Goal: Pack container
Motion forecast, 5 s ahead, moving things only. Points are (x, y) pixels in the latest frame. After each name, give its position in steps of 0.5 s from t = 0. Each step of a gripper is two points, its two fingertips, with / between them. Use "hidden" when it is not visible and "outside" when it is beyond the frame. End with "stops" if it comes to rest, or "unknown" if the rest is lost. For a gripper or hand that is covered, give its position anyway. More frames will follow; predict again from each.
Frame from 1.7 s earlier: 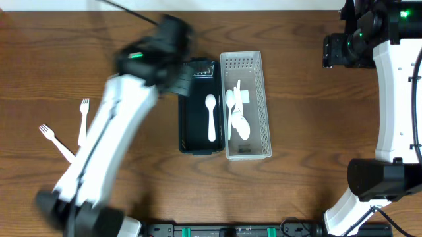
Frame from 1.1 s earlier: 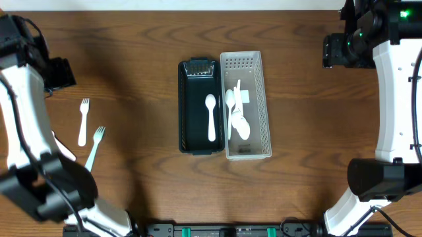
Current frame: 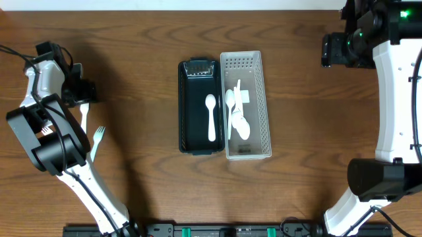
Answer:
white plastic fork: (84, 121) (83, 121) (83, 121) (83, 121) (87, 120) (129, 105) (176, 104) (195, 113) (190, 117) stops
robot's left gripper: (75, 104)/(96, 101) (76, 111)/(95, 107) (71, 113)/(89, 109) (78, 109)/(87, 107) (81, 110)/(88, 108) (119, 76)/(127, 76) (193, 83)/(200, 84) (196, 100)/(205, 101) (179, 86)/(198, 94) (68, 85)/(98, 88) (65, 125)/(90, 122)

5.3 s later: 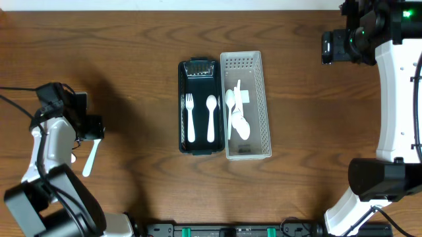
mint green plastic fork: (94, 151) (94, 151) (94, 151) (97, 151) (98, 151) (102, 149) (147, 126) (192, 104) (199, 113) (199, 118) (199, 118)
robot's left gripper: (73, 131)/(98, 130) (84, 134)/(107, 133) (94, 133)/(104, 133) (96, 133)/(103, 132) (96, 133)/(103, 132) (100, 131)/(107, 130) (143, 90)/(149, 90) (198, 71)/(205, 71) (199, 92)/(208, 92) (197, 89)/(206, 91) (65, 73)/(98, 64)

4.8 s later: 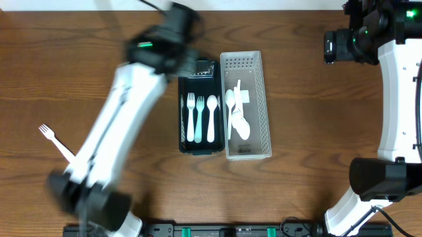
white plastic fork: (57, 143) (57, 143) (57, 143) (57, 143) (57, 143) (60, 141) (75, 126) (139, 101) (191, 93) (203, 107) (206, 105)
robot's left gripper: (155, 56)/(177, 59) (13, 130)/(40, 104) (31, 156)/(52, 131) (46, 146)/(69, 127) (50, 145)/(70, 129) (57, 139)/(61, 135) (70, 133)/(72, 132) (146, 64)/(148, 64) (200, 87)/(201, 87) (192, 97)/(212, 100) (159, 28)/(194, 40)
robot's right gripper: (327, 53)/(365, 52) (328, 52)/(366, 51) (328, 53)/(366, 52) (328, 55)/(366, 53) (329, 55)/(365, 54) (329, 54)/(365, 54) (329, 52)/(365, 52) (329, 50)/(366, 49) (327, 54)/(364, 53) (322, 57)/(359, 56) (318, 11)/(355, 8)

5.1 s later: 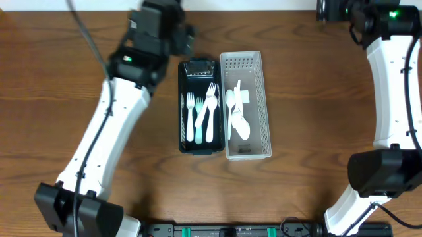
robot's left gripper: (138, 13)/(176, 23) (79, 18)/(118, 21) (73, 50)/(117, 50) (65, 89)/(111, 85) (64, 113)/(111, 108) (87, 123)/(126, 119) (92, 128)/(128, 122) stops
robot's right gripper: outside (306, 3)/outside (344, 22)/(386, 19) (336, 82)/(379, 82) (338, 98)/(384, 99) (331, 109)/(373, 109) (313, 157)/(349, 156) (310, 172)/(345, 170) (309, 171)/(346, 169) (302, 141)/(339, 135) (303, 140)/(340, 133)

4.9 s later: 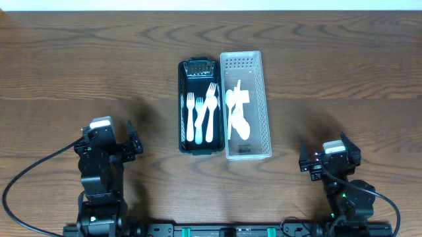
robot's left gripper: (92, 128)/(128, 122) (92, 128)/(128, 122) (92, 128)/(128, 122) (92, 128)/(128, 122) (92, 128)/(128, 122) (92, 128)/(128, 122) (82, 131)/(120, 126) (95, 125)/(131, 118) (96, 124)/(133, 117) (123, 140)/(157, 143) (126, 138)/(160, 143)
robot's right gripper: (303, 140)/(340, 133) (308, 132)/(349, 126) (312, 133)/(351, 133) stops

